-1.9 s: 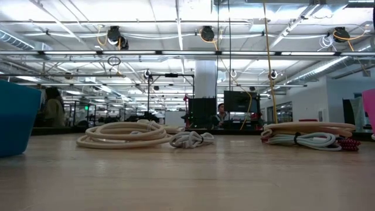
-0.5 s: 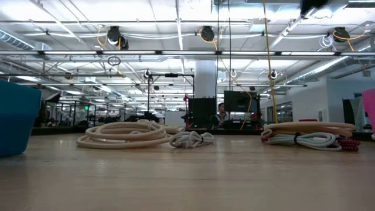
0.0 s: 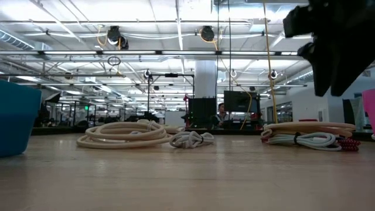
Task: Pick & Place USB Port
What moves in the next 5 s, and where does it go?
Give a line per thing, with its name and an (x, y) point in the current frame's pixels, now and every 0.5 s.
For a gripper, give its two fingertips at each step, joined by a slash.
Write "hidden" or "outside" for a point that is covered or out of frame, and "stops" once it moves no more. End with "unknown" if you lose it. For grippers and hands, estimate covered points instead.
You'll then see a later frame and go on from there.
beige coiled cable: (308, 131) (307, 129) (291, 104) (274, 78) (241, 46) (155, 6) (94, 6) (138, 16) (197, 8) (235, 4) (237, 4)
red braided cable: (339, 143) (338, 143) (330, 143) (322, 142) (316, 142) stops
robot's right gripper: (334, 97)/(320, 97) (346, 126)/(330, 125) (344, 144)/(331, 142) (331, 136)/(329, 136) outside outside outside outside outside outside outside

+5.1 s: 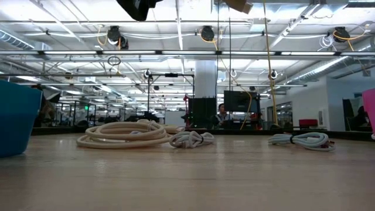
beige coiled cable: (237, 4) hidden (120, 5) (110, 9) (79, 13) (28, 14) hidden hidden hidden hidden hidden

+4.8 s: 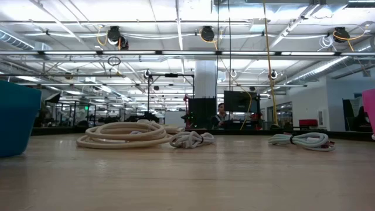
white bundled USB cable: (302, 141) (302, 141) (302, 141) (302, 141) (302, 141) (302, 141) (302, 141) (295, 141) (287, 142) (280, 142) (280, 142)
robot's right gripper: outside outside outside (274, 81)/(279, 84) (285, 116)/(297, 121) (290, 121)/(302, 125) (292, 142)/(303, 143) (291, 143)/(294, 143) (230, 61)/(231, 62) outside outside

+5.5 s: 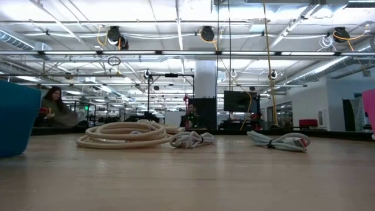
white bundled USB cable: (280, 142) (280, 142) (280, 142) (280, 142) (280, 142) (277, 138) (271, 132) (304, 56) hidden hidden hidden
robot's right gripper: outside outside outside (221, 47)/(229, 59) (263, 105)/(271, 112) (272, 129)/(281, 134) (274, 151)/(280, 152) (248, 56)/(249, 59) outside outside outside

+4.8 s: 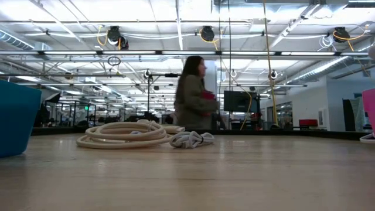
robot's left gripper: outside outside outside (106, 24)/(119, 12) (119, 80)/(133, 77) (197, 76)/(213, 63) (174, 136)/(191, 130) (185, 139)/(188, 138) outside outside outside

